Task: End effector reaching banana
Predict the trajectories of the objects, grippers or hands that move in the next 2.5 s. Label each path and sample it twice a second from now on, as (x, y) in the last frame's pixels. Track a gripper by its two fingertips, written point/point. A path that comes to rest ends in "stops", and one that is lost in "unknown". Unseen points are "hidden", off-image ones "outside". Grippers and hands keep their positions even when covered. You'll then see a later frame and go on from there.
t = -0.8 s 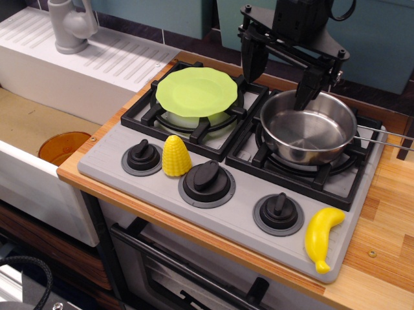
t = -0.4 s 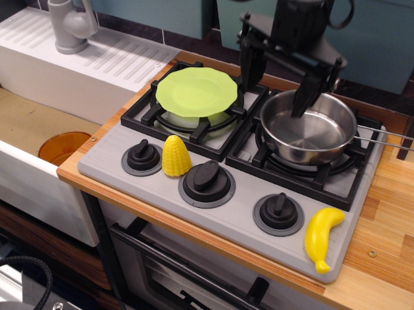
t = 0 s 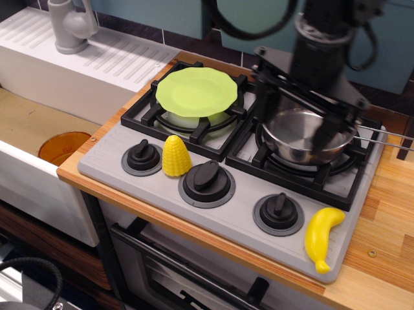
black robot gripper: (264, 121)/(316, 152) (277, 162)/(333, 199) (291, 191)/(349, 231) (302, 207)/(356, 244) (305, 222)/(357, 259) (305, 227)/(357, 262)

